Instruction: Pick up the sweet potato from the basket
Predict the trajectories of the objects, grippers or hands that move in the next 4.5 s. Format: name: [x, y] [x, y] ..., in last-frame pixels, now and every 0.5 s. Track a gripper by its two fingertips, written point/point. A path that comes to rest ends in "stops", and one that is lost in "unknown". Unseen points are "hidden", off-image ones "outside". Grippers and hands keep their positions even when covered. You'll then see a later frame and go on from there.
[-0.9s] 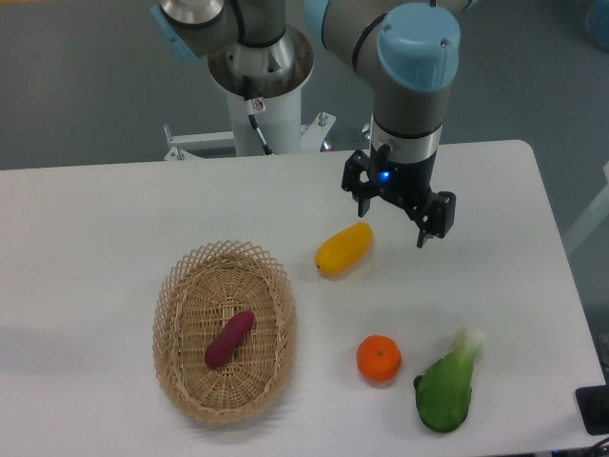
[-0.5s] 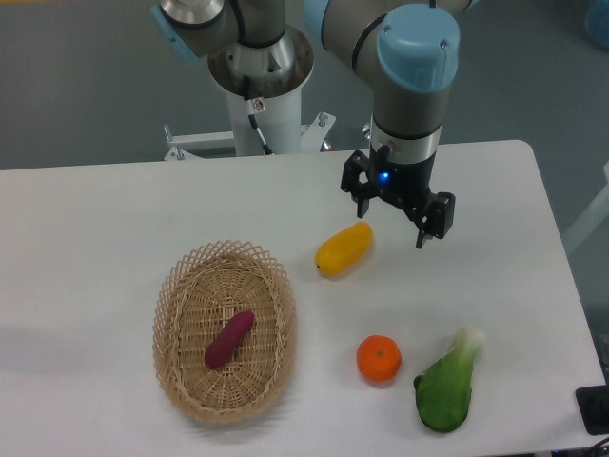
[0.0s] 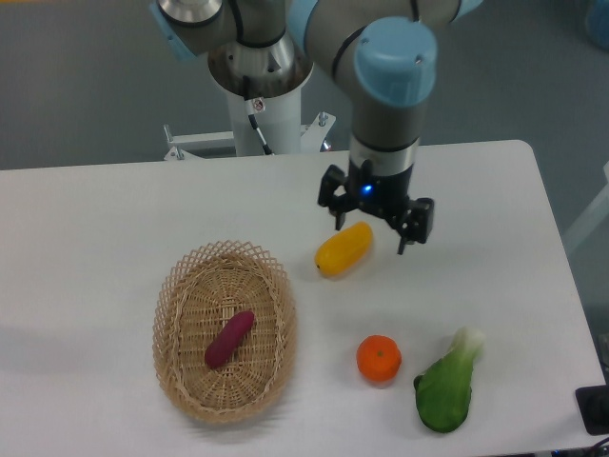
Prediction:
purple sweet potato: [229, 339] [229, 339] [229, 339] [229, 339] [229, 339] [230, 340] [230, 340] [263, 326] [335, 293] [376, 274]
gripper: [404, 246]/[346, 225] [338, 280]/[283, 263] [271, 325]/[222, 306] [249, 333]/[203, 311] [249, 342]/[205, 321] [243, 342]/[217, 329] [240, 341]/[225, 333] [259, 333]/[243, 325] [340, 308]/[322, 301] [414, 251]/[395, 243]

